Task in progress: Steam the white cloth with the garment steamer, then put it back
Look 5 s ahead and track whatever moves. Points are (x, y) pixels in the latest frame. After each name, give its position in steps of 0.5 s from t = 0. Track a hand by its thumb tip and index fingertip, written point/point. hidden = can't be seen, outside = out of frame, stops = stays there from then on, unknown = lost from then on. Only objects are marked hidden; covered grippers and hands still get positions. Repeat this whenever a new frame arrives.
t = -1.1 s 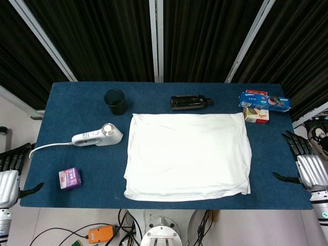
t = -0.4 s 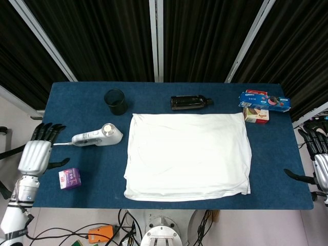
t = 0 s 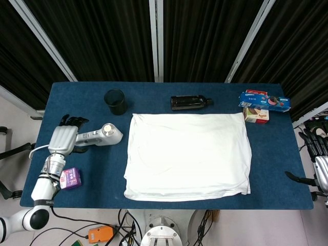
white handheld garment steamer: (99, 136) (99, 136) (99, 136) (100, 140) (99, 141) (99, 141) (98, 140) (122, 136) (153, 151) (158, 152) (148, 139)
left robot hand: (87, 149)/(88, 120) (95, 149)/(96, 127) (98, 149)/(94, 130) (99, 152)/(96, 134) (97, 154)/(94, 138) (96, 153)/(93, 138) (95, 152)/(92, 138) (114, 149)/(114, 133) (144, 158)/(147, 144) (151, 158)/(154, 145) (143, 147)/(144, 134)
right robot hand: (285, 172)/(299, 132) (284, 172)/(297, 133) (283, 172)/(296, 133) (285, 171)/(298, 132) (284, 172)/(297, 132) (285, 173)/(298, 133) (285, 172)/(298, 133) (265, 182)/(265, 143) (235, 184)/(222, 167) stops

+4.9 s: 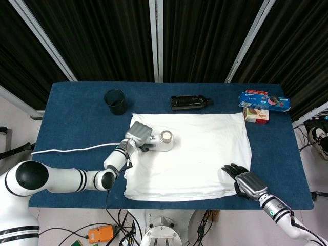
white handheld garment steamer: (153, 142) (129, 129) (155, 143) (165, 155) (151, 140) (140, 132) (155, 156) (136, 155) (111, 143) (97, 140) (97, 140)
left robot hand: (148, 149)/(149, 136) (126, 138)/(124, 125) (155, 149)/(151, 137) (165, 161)/(163, 148) (152, 146)/(147, 135) (142, 139)/(136, 127) (155, 162)/(153, 151) (137, 162)/(133, 150) (114, 149)/(107, 138) (100, 144)/(93, 130) (90, 148)/(78, 117)
right robot hand: (235, 183)/(222, 168) (236, 182)/(222, 166) (236, 182)/(223, 166) (236, 181)/(223, 166) (236, 181)/(222, 165) (236, 180)/(222, 165) (237, 180)/(223, 165) (236, 179)/(222, 165) (243, 174)/(229, 157) (251, 168)/(238, 150) (265, 161)/(261, 136)

